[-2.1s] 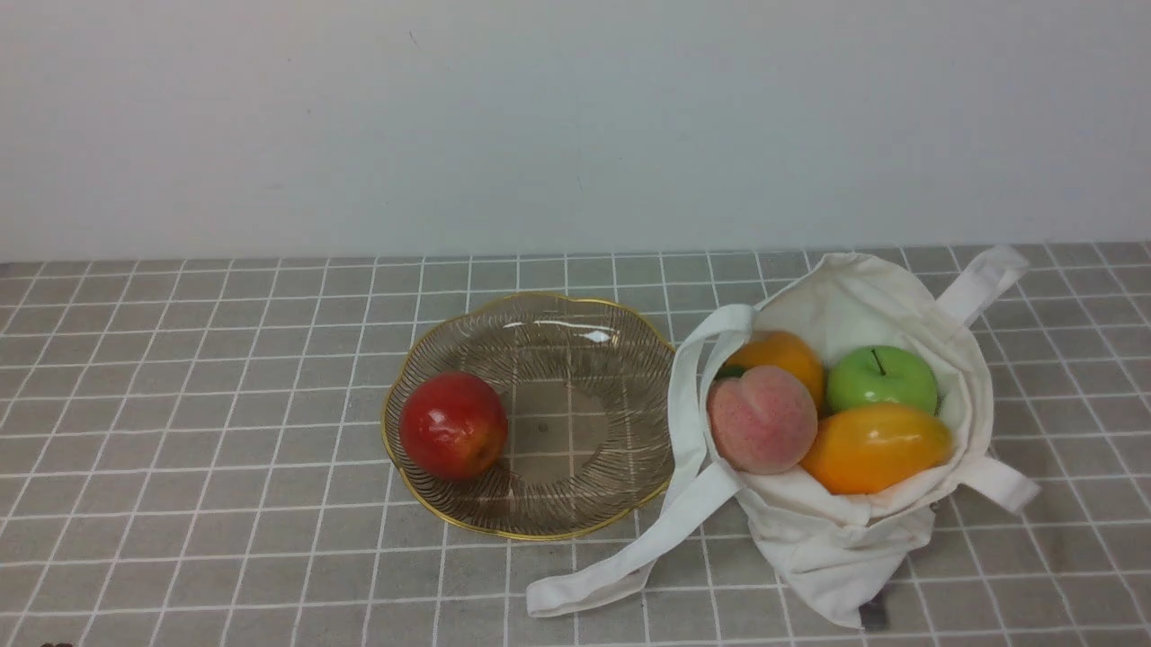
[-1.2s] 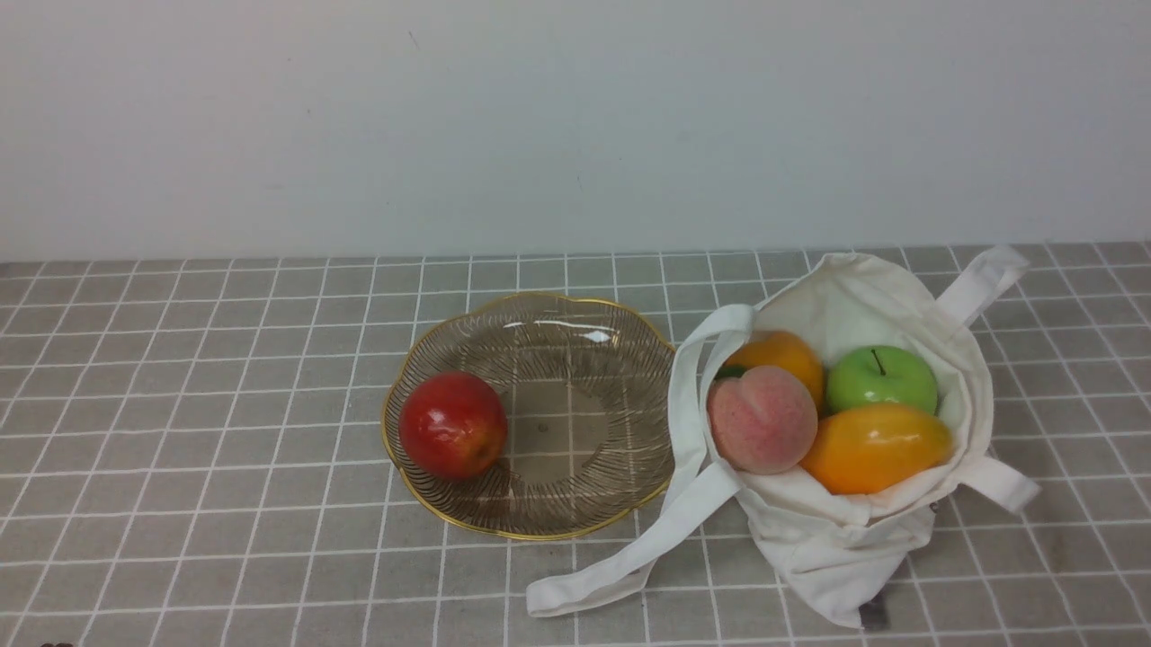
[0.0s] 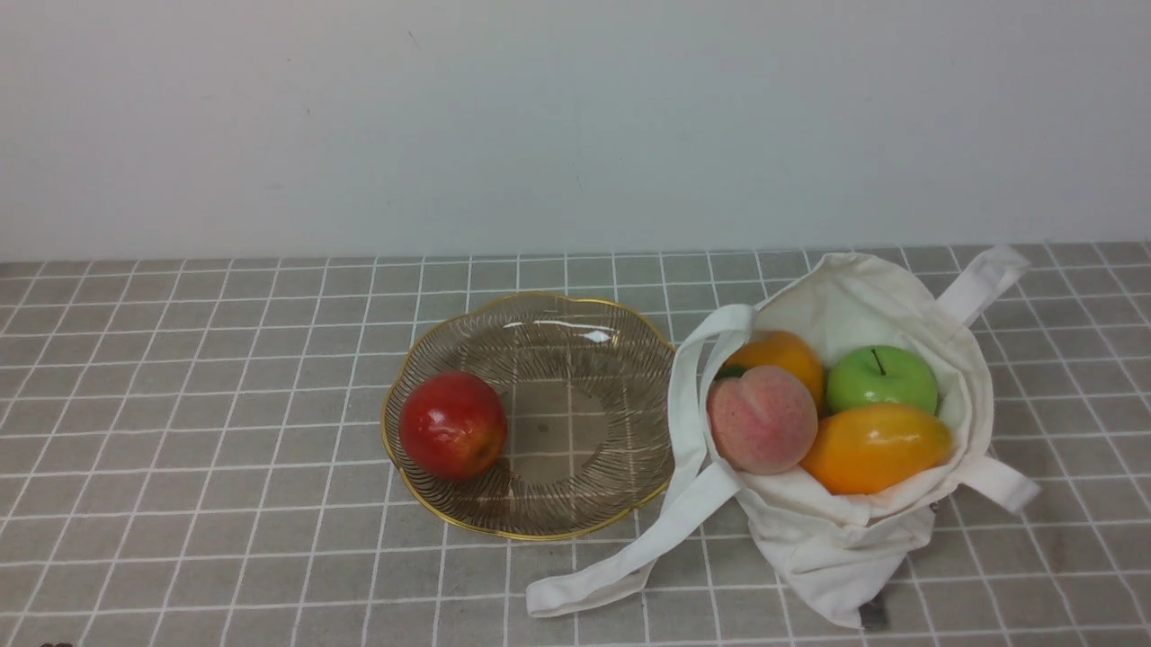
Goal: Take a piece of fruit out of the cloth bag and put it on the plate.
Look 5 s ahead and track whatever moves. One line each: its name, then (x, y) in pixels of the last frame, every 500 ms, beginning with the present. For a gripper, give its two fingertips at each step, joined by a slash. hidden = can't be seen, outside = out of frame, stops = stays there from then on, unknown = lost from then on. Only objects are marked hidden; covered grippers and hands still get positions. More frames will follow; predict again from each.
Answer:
pink peach: (763, 419) (763, 419) (763, 419) (763, 419) (762, 419) (761, 428) (760, 431) (717, 325) (677, 262) (644, 320) (612, 378)
robot's right gripper: outside outside outside (1030, 504)/(1035, 504) (775, 420)/(841, 409) (732, 405)/(812, 391) (744, 413)/(800, 403) (776, 308)/(835, 286) (605, 255)/(658, 233) (563, 298)/(633, 266) (577, 198)/(640, 163)

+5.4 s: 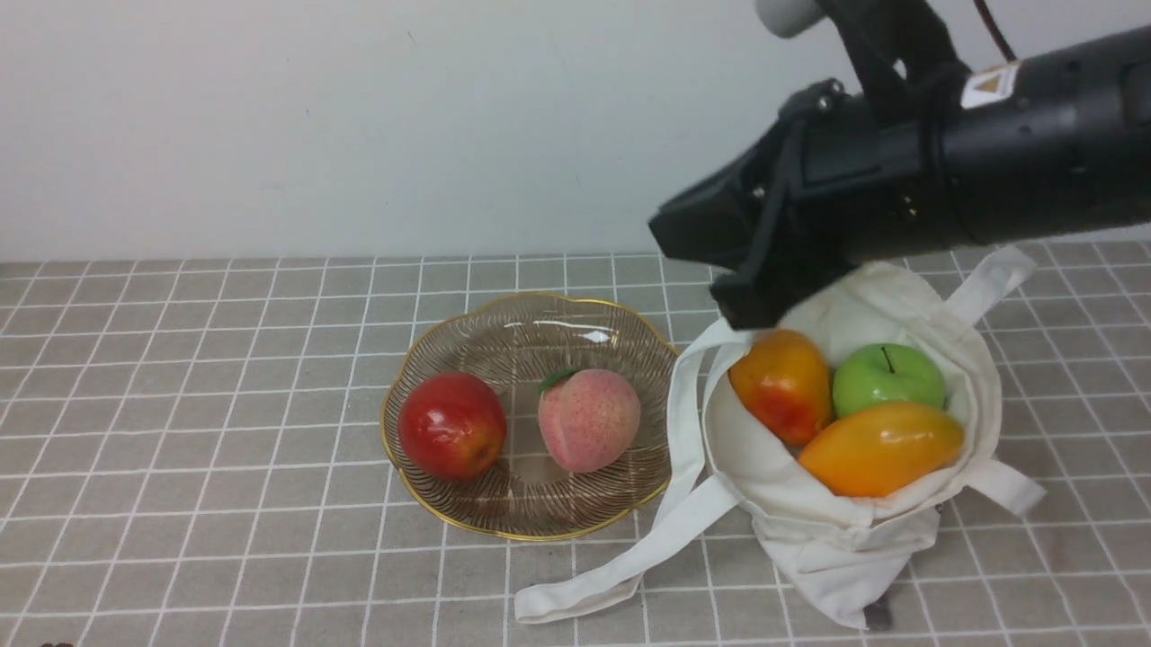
robot's right gripper: (665, 230)/(669, 225) (1059, 379)/(1060, 378) (1063, 488)/(1063, 488) (1062, 475)/(1062, 475) (1062, 475)/(1062, 475) (1088, 496)/(1088, 496) outside outside stops

